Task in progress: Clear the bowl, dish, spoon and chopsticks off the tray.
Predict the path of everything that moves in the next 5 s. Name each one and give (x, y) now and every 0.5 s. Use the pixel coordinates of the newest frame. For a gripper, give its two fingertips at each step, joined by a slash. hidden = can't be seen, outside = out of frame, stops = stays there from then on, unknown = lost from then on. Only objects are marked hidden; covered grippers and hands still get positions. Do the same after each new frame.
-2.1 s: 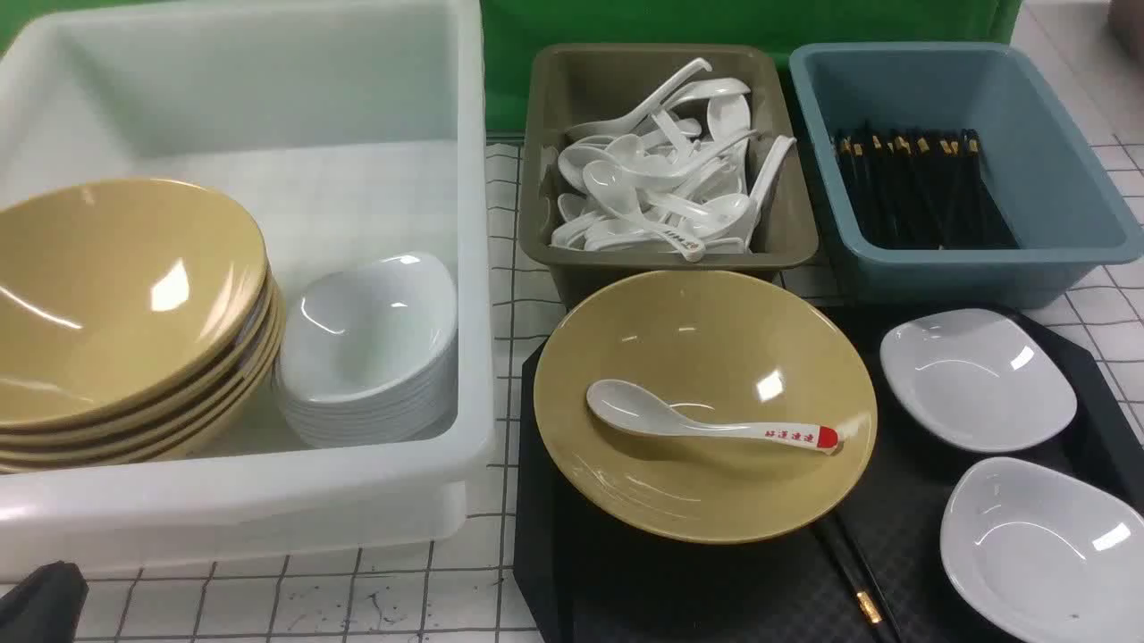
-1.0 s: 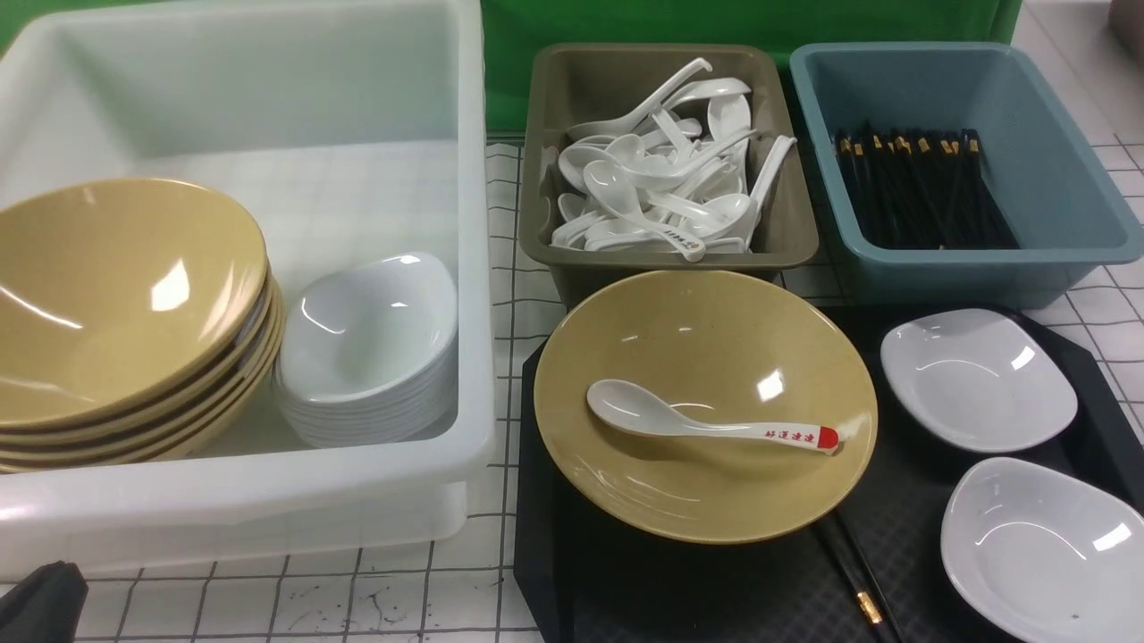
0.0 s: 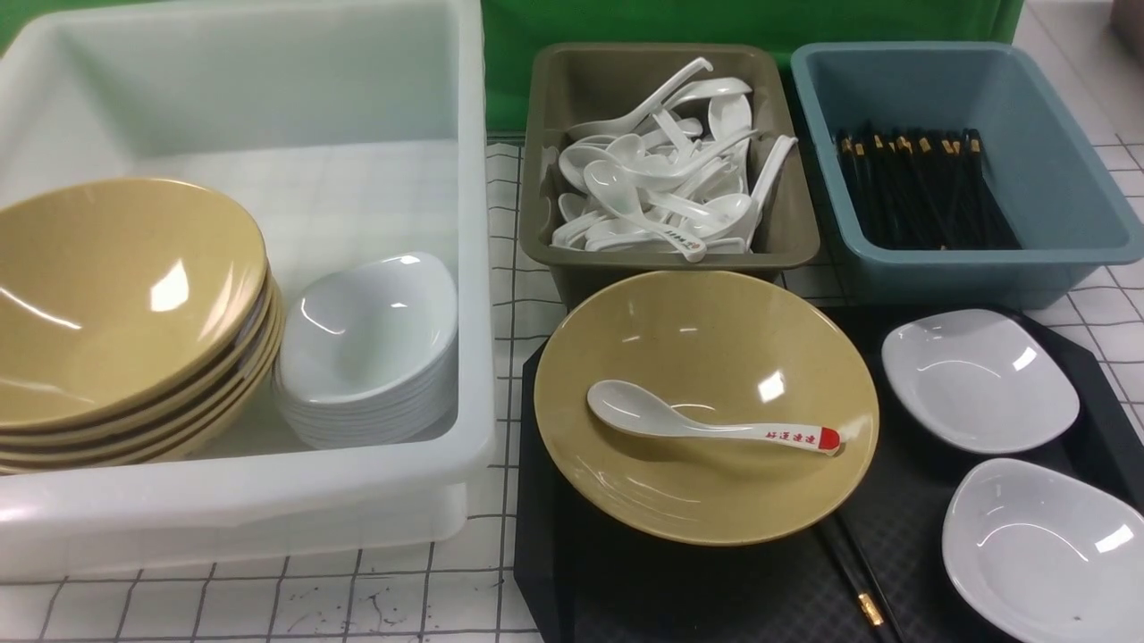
white spoon with red markings: (710, 422) (710, 422) (710, 422) (710, 420) (715, 414) (722, 414) (715, 388) (699, 297) (684, 206) (679, 184) hidden
large tan bowl: (706, 405) (706, 405) (706, 405) (706, 405) (706, 405) (706, 405) (706, 405) (706, 405) (706, 405) (706, 405) (747, 388)
robot's left gripper: outside outside (570, 287)/(571, 287) (747, 387)/(758, 427) (740, 426)/(742, 443) (783, 289)/(783, 289) (723, 412)/(741, 455) (778, 331)/(781, 338) (707, 106)/(730, 125) (604, 249)/(659, 281) (601, 360)/(632, 386)
robot's right gripper: outside outside outside (1115, 583)/(1120, 580) (1103, 559)/(1108, 556) (1099, 555)/(1105, 552) (1100, 550)/(1105, 547) stops

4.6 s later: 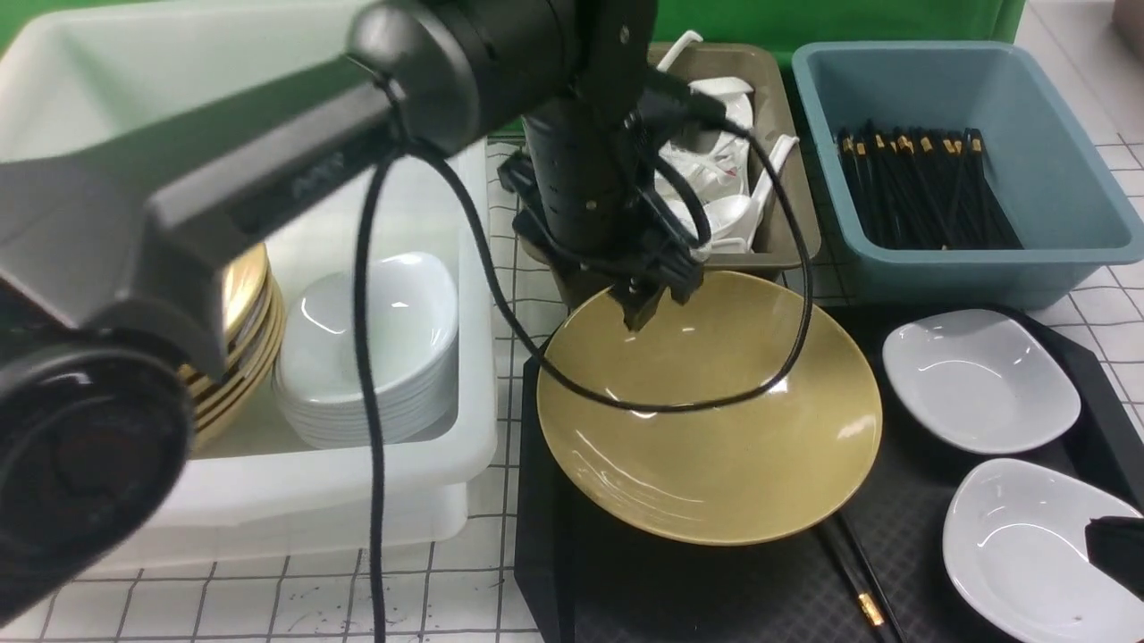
large tan bowl: (706, 405) (762, 381) (819, 357) (266, 155) (95, 267) (84, 286) stops
small white dish: (1053, 555) (1053, 555) (1053, 555) (1053, 555) (1053, 555) (1053, 555) (1050, 556) (1008, 534) (801, 404) (384, 245) (374, 300)
robot's left gripper: (584, 278)/(637, 313) (637, 374)/(653, 386) (699, 220)/(701, 222) (5, 100)/(8, 100) outside outside (185, 242)/(186, 242) outside outside outside outside
robot's right gripper: (1100, 542)/(1107, 538) (1096, 544)/(1103, 541) (1094, 544)/(1101, 541) (1093, 544)/(1101, 541) (1093, 539)/(1103, 535) (1132, 534)/outside (1057, 468)/(1125, 436) (1020, 537)/(1055, 518) (881, 293)/(889, 290) (457, 208)/(467, 204) (482, 222)/(523, 198)

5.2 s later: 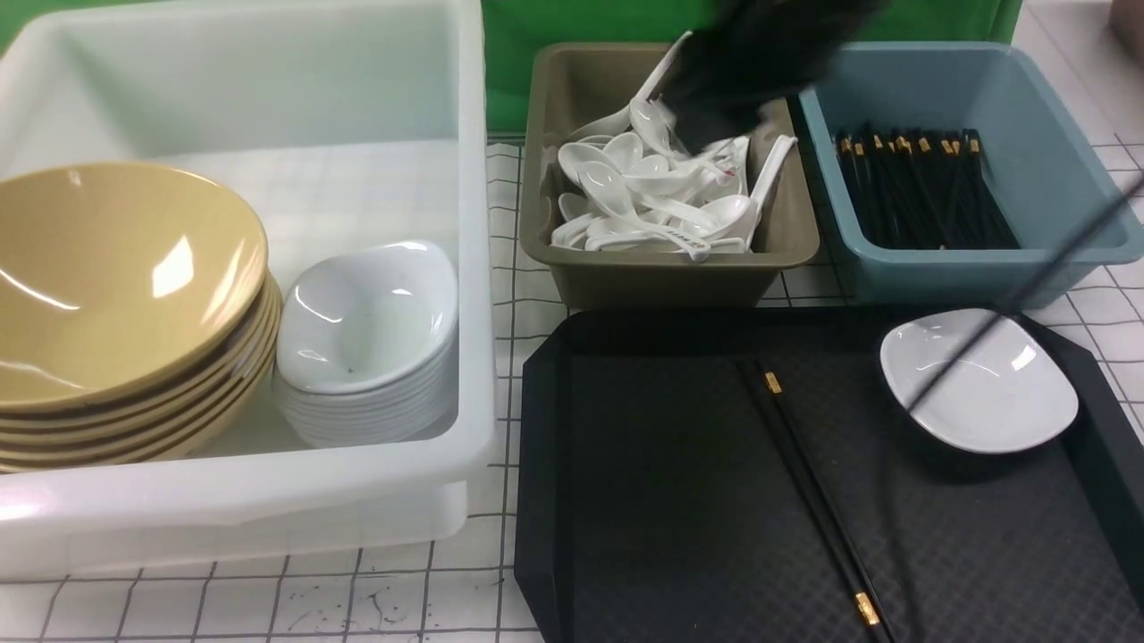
small white dish: (979, 380) (979, 380) (948, 409) (942, 414) (812, 292) (557, 267) (380, 287) (365, 311) stops
black chopstick with gold band: (812, 504) (812, 504) (812, 504) (812, 504) (812, 504) (812, 504) (812, 504) (812, 504) (812, 504) (808, 491) (811, 472)
black chopstick with gold band: (831, 502) (831, 502) (831, 502) (831, 502) (831, 502) (831, 502) (831, 502) (831, 502) (831, 502) (817, 495) (817, 472)
robot's right gripper: (680, 150)/(721, 123) (941, 416)/(961, 411) (893, 356)/(929, 349) (968, 423)/(1027, 431) (920, 325)/(927, 325) (495, 160)/(504, 157) (449, 213)/(500, 191) (841, 352)/(895, 314) (797, 492)/(838, 471) (801, 493)/(816, 485) (804, 457)/(819, 448)

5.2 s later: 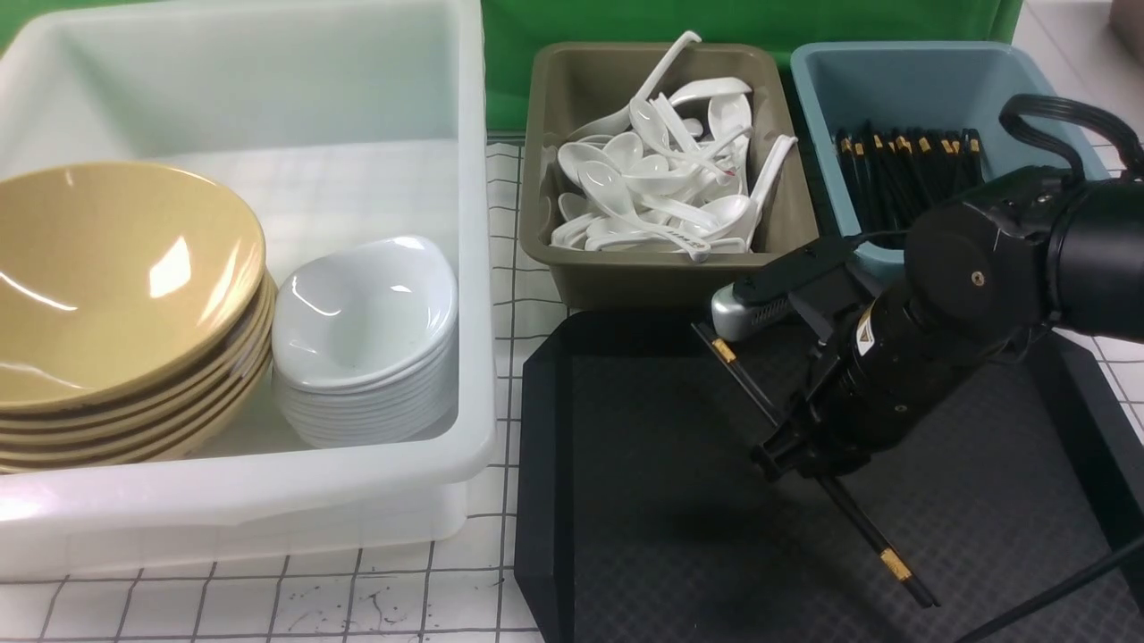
black chopstick with gold band: (812, 466) (805, 401) (842, 224) (897, 199) (912, 193) stops
black chopstick with gold band: (817, 464) (812, 399) (844, 221) (886, 197) stops
robot's left gripper: outside outside outside outside outside outside outside outside outside (25, 451)/(27, 451) outside
robot's right gripper: (800, 463)/(815, 454) (783, 472)/(797, 461) (877, 82)/(895, 70) (903, 180)/(918, 176) outside outside outside outside outside stops

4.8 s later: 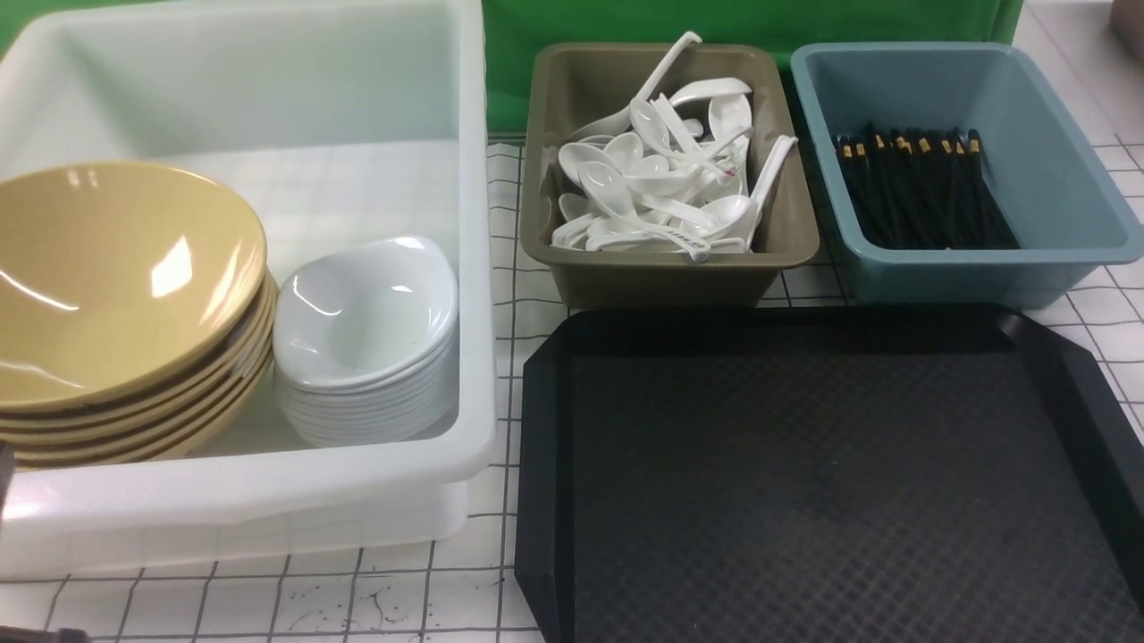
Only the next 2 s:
robot's left gripper: outside (82, 591)/(83, 591) (95, 588)/(96, 588) stops

